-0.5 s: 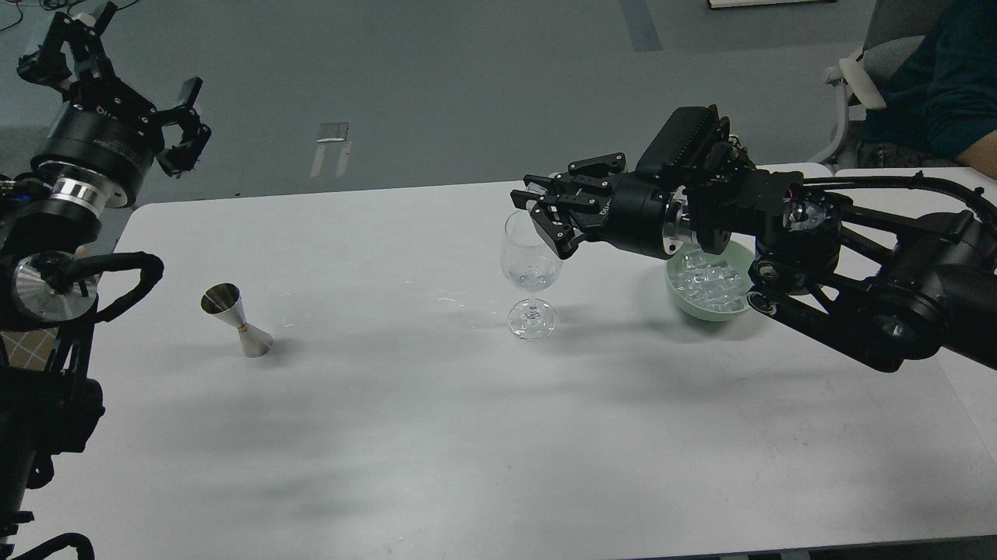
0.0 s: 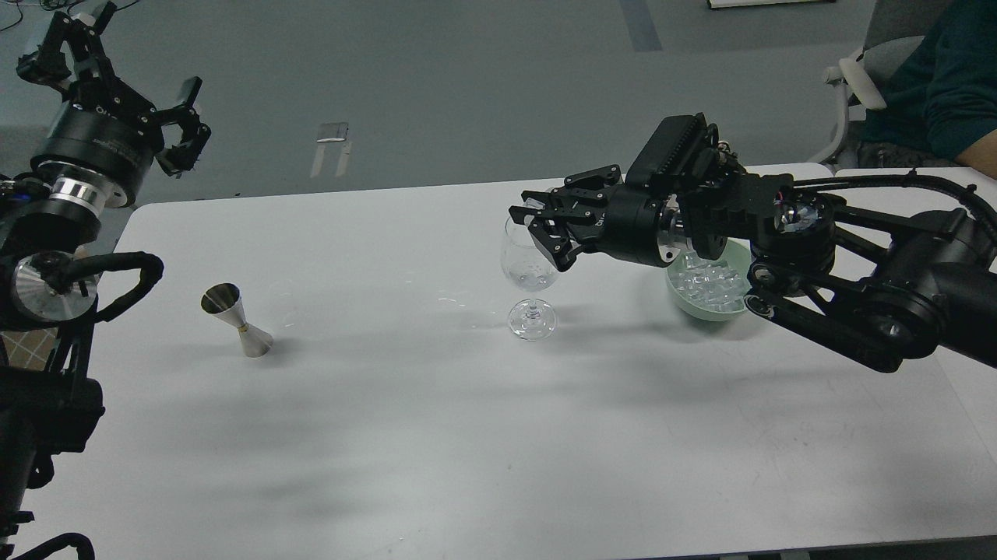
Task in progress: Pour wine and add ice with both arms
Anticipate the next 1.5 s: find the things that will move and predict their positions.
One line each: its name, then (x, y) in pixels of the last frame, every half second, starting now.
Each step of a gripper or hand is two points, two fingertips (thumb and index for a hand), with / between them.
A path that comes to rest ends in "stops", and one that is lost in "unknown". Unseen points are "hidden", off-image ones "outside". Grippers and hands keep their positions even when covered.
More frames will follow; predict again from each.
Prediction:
clear ice cube: (527, 219) (522, 229) (527, 253) (531, 275)
right robot hand: (531, 226)/(513, 213) (527, 233)/(508, 219) (540, 154)/(521, 135) (553, 79)/(533, 56)
robot's right gripper: (516, 218)/(523, 210) (508, 230)/(523, 211) (503, 241)/(540, 196) (549, 24)/(599, 32)

